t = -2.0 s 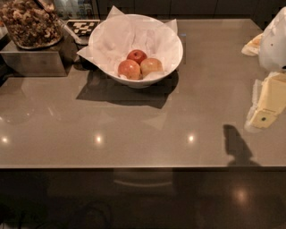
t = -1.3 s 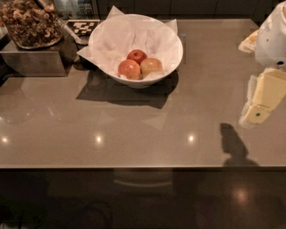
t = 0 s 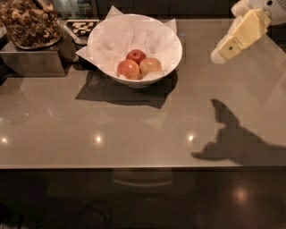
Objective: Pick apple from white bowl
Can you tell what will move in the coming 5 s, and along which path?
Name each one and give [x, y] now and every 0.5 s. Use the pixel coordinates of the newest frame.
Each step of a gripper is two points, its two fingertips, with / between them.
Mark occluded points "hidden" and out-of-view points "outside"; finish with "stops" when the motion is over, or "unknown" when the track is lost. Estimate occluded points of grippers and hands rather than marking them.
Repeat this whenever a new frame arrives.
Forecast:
robot gripper: [214, 60]/[233, 12] [200, 60]/[218, 16] [185, 59]/[202, 19] [178, 53]/[189, 26] [160, 50]/[168, 25] [154, 49]/[163, 26] [155, 55]/[161, 32] [153, 60]/[161, 36] [151, 66]/[161, 41] [147, 72]/[158, 46] [153, 72]/[163, 46]

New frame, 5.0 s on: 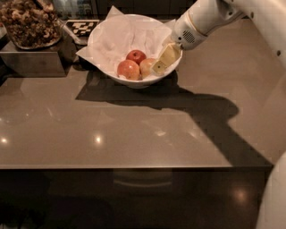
robot gripper: [153, 72]/[163, 46] [153, 68]/[162, 41] [152, 64]/[162, 36] [151, 60]/[160, 33] [150, 59]/[156, 35] [148, 53]/[151, 40] [144, 54]/[147, 45] [141, 66]/[150, 46] [142, 74]/[153, 51] [142, 77]/[153, 54] [140, 77]/[152, 55]

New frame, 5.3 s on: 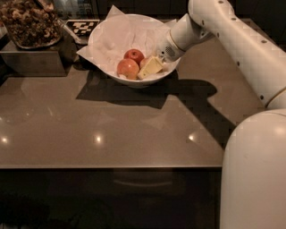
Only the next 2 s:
yellow-red apple: [151, 67] [150, 66] [150, 56] [152, 46] [154, 43]
robot gripper: [139, 77]/[151, 55] [139, 77]/[150, 55] [139, 66]/[148, 45] [141, 54]/[148, 34] [143, 51]/[151, 31]

